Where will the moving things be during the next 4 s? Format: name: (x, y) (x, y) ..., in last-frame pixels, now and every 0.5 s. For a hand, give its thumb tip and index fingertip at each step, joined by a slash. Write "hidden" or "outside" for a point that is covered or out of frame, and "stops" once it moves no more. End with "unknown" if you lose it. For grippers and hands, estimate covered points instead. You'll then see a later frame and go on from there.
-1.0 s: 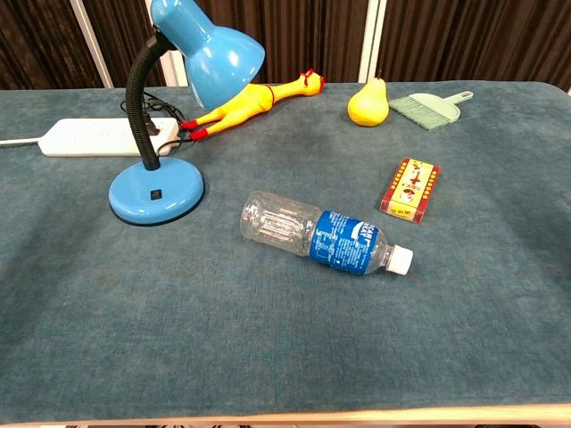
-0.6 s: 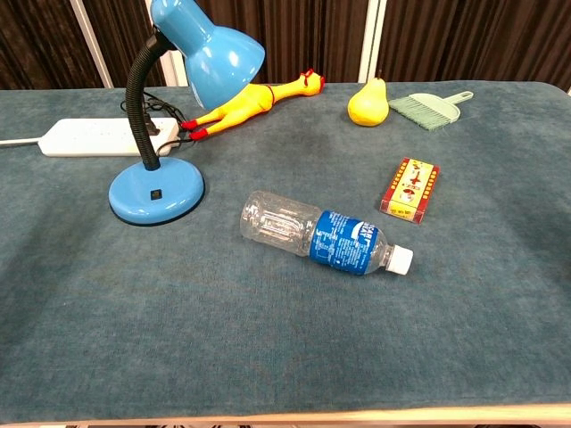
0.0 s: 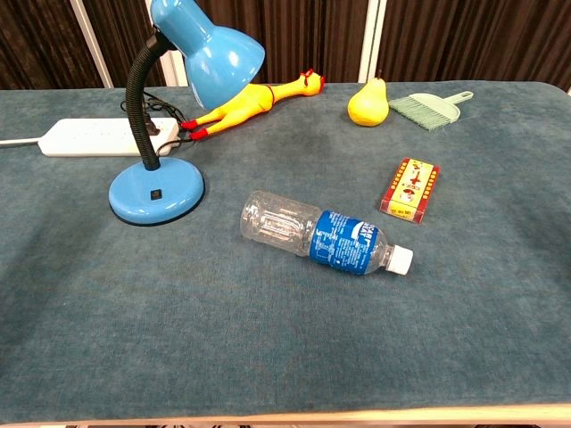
left robot hand: outside outside (31, 220)/(77, 168) (113, 230)/(151, 186) (121, 229)/(156, 191) (123, 233)/(157, 197) (126, 223)/(160, 178) (134, 190)/(168, 130) (56, 190)/(94, 91)

